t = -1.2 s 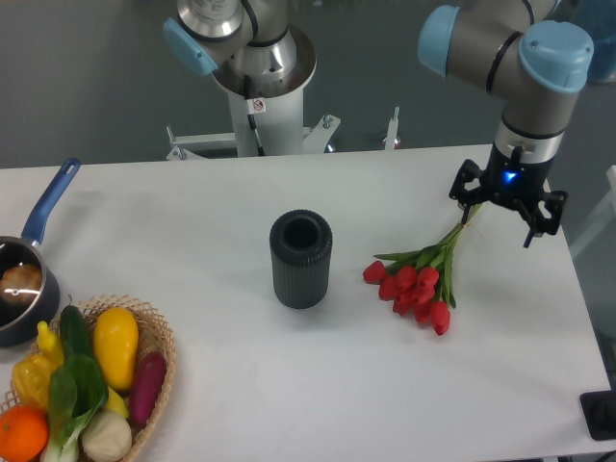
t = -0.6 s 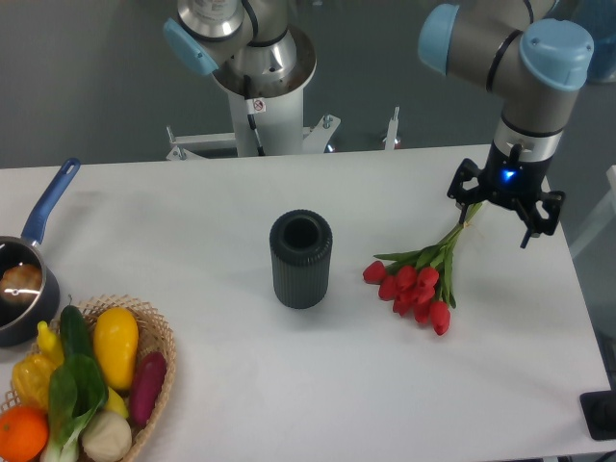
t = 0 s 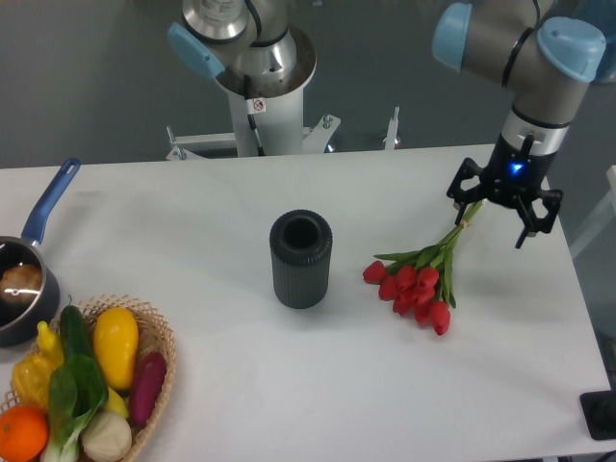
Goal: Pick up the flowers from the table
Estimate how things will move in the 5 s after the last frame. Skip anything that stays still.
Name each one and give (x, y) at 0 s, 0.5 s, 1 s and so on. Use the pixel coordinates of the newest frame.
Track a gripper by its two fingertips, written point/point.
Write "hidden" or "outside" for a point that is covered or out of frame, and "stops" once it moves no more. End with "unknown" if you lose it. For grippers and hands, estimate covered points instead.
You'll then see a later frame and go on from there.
gripper: (516, 244)/(461, 223) (500, 236)/(453, 210) (471, 252)/(432, 220) (456, 258)/(419, 225) (459, 263)/(422, 231) (456, 266)/(419, 234) (455, 271)/(419, 240) (452, 269)/(425, 247) (446, 265)/(432, 253) (447, 264)/(433, 252) (454, 265)/(439, 253)

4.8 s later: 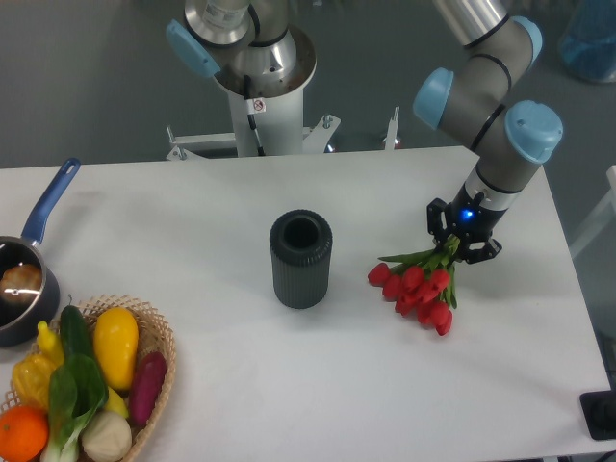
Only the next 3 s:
red tulip bouquet: (425, 274) (432, 275) (438, 274) (437, 272) (437, 269) (438, 262) (439, 258)
gripper: (449, 264)/(435, 253) (459, 262)/(443, 251) (470, 259)/(453, 248) (471, 253)/(452, 242) (467, 248)/(451, 239) (464, 245)/(445, 236) (462, 243)/(442, 234)

